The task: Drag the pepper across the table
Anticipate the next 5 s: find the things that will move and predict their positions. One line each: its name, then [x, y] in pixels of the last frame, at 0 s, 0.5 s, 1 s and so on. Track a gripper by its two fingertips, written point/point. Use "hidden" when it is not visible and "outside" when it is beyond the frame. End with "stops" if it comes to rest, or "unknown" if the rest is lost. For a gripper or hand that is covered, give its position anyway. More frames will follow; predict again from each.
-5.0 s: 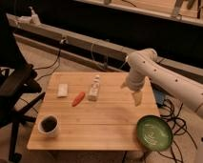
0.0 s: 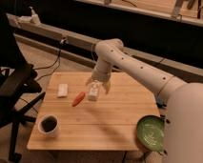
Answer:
robot's right gripper: [103, 95]/[88, 88] [100, 94]/[88, 88] [99, 93]/[87, 88] [96, 92]/[85, 87] [100, 93]/[82, 84] [93, 97]/[76, 87] [88, 97]/[79, 92] [87, 99]/[77, 93] [87, 100]/[77, 94] [88, 102]/[73, 92] [86, 103]/[71, 93]

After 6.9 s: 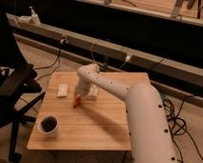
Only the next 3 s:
red pepper: [78, 100] [76, 102] [83, 104] [91, 105] [99, 105] [107, 106] [115, 105]
small white bottle: [94, 89] [94, 89] [95, 89] [97, 89] [99, 89] stops
robot's right gripper: [80, 102]/[76, 100] [78, 102]/[77, 101] [85, 104]/[84, 104] [90, 106]/[89, 106] [100, 106]/[99, 106] [110, 106]/[109, 105] [117, 105]/[117, 104]

